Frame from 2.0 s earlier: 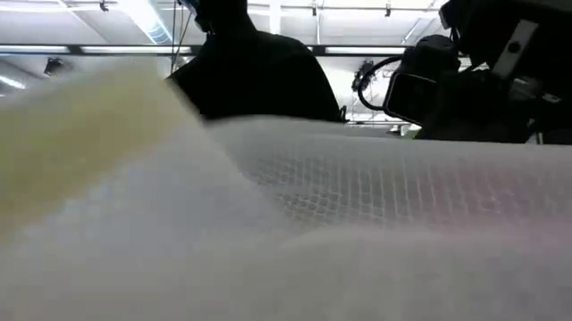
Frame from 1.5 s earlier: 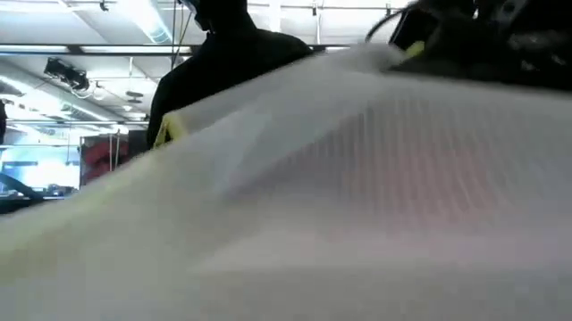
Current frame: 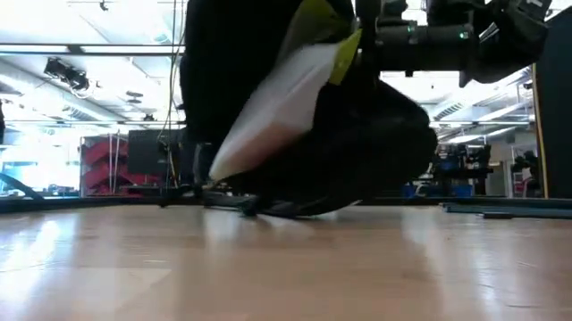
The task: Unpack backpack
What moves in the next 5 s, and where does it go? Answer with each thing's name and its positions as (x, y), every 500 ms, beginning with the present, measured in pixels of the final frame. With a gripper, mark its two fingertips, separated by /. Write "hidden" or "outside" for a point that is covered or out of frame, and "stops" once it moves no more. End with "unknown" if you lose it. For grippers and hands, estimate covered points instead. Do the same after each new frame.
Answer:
black backpack: (299, 107) (308, 62) (308, 9) (311, 87) (317, 126) (336, 104) (345, 108) (349, 111) (326, 116) (304, 121) (282, 125)
white mesh pouch with yellow trim: (282, 105) (282, 49) (255, 0) (285, 103) (308, 156) (326, 131) (308, 138) hidden hidden hidden hidden
right gripper: (320, 38)/(325, 45) (326, 0)/(333, 5) outside outside (318, 109)/(327, 115) (349, 45)/(356, 51) (381, 70)/(396, 74) (420, 62)/(433, 67) (401, 61)/(411, 66) (382, 60)/(389, 66) (367, 61)/(372, 66)

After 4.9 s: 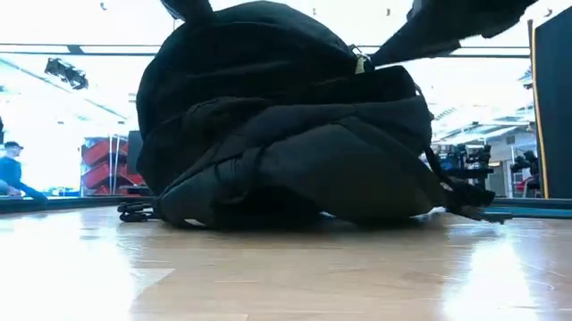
black backpack: (286, 125) (267, 125) (248, 125) (237, 125) (253, 125) (243, 126) (228, 129) (231, 129) (243, 129) stops
black cable: (529, 215) (529, 215) (529, 215) (529, 215) (529, 215) (529, 215) (529, 215) (529, 215) (529, 215) (522, 183) (512, 143)
right gripper: (366, 60)/(372, 65) (368, 64)/(373, 69) (370, 68)/(375, 73) (370, 70)/(376, 74) (366, 63)/(375, 68) (384, 72)/(394, 75) (480, 136)/(486, 132) (507, 208)/(516, 207) (506, 218)/(514, 218) outside outside

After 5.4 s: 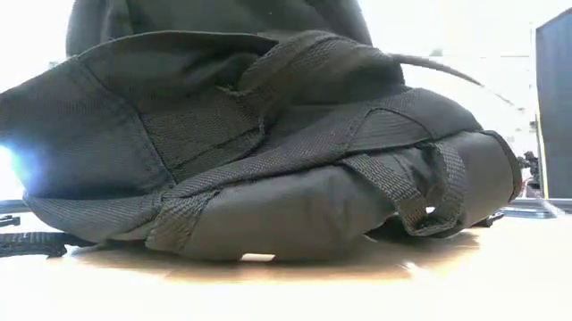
black backpack: (248, 129) (248, 129) (248, 129) (248, 129) (248, 129) (248, 129) (250, 129) (255, 129) (260, 129) (277, 128) (311, 125)
black cable: (505, 111) (511, 123) (517, 135) (523, 147) (537, 184) (545, 203) hidden hidden hidden (335, 70) hidden
right gripper: outside outside outside (550, 192)/(568, 196) outside outside outside outside outside (282, 71)/(291, 78) (334, 53)/(343, 58)

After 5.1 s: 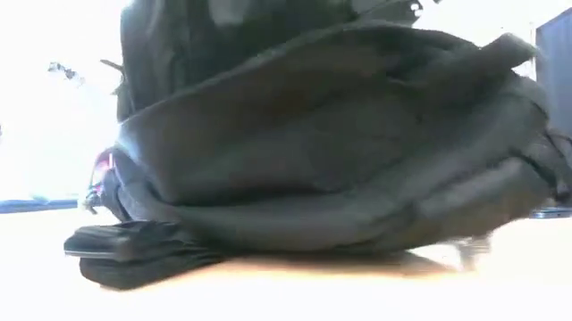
black backpack: (317, 125) (317, 125) (317, 125) (316, 126) (309, 128) (306, 128) (306, 128) (306, 127) (283, 126) (248, 128) (215, 133)
blue smartphone: (508, 210) (508, 210) (508, 210) (508, 210) (508, 210) (508, 210) (491, 150) (458, 78) (346, 38) hidden hidden
right gripper: (344, 49)/(353, 54) (404, 49)/(413, 54) (449, 135)/(467, 139) (465, 192)/(493, 197) (465, 207)/(496, 212) (468, 207)/(492, 212) (451, 143)/(468, 151) (410, 60)/(423, 71) (323, 29)/(334, 41) (272, 51)/(284, 61) (261, 84)/(274, 92)

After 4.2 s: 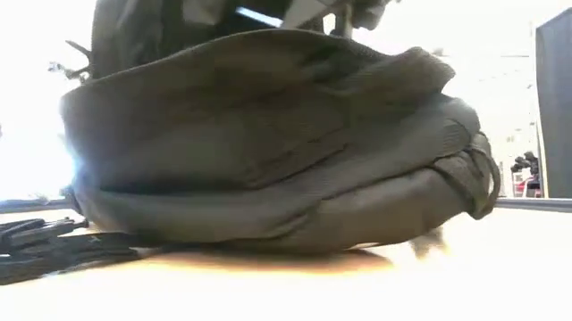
black backpack: (268, 125) (235, 130) (208, 131) (209, 131) (212, 133) (216, 134) (228, 136) (244, 120) (259, 110) (282, 129) (279, 129)
right gripper: (279, 31)/(290, 43) (268, 64)/(280, 73) (260, 79)/(273, 86) (310, 98)/(327, 110) (370, 132)/(395, 150) (419, 164)/(443, 192) (450, 187)/(463, 210) (453, 125)/(461, 133) (456, 82)/(467, 90) (492, 143)/(504, 150) (486, 144)/(498, 153)

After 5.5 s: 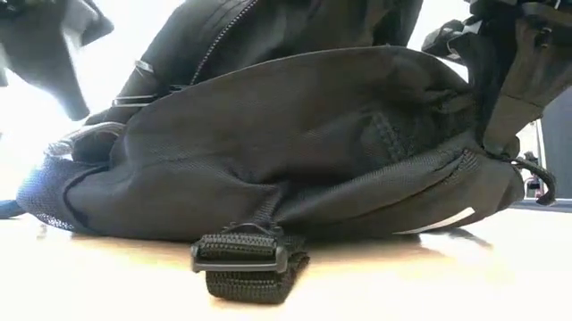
black backpack: (277, 128) (279, 128) (286, 129) (305, 129) (317, 129) (306, 103) (297, 102) (298, 103) (303, 101) (307, 99) (311, 101)
left gripper: (75, 119)/(87, 115) (73, 168)/(121, 168) (89, 168)/(105, 163) (91, 124)/(104, 118) (88, 108)/(99, 102) (109, 44)/(125, 36) (110, 16)/(122, 10) (120, 17)/(131, 10) outside outside outside
right gripper: (481, 143)/(492, 152) (478, 144)/(490, 154) (485, 145)/(497, 154) (522, 128)/(547, 140) (532, 76)/(559, 89) outside outside outside outside outside outside

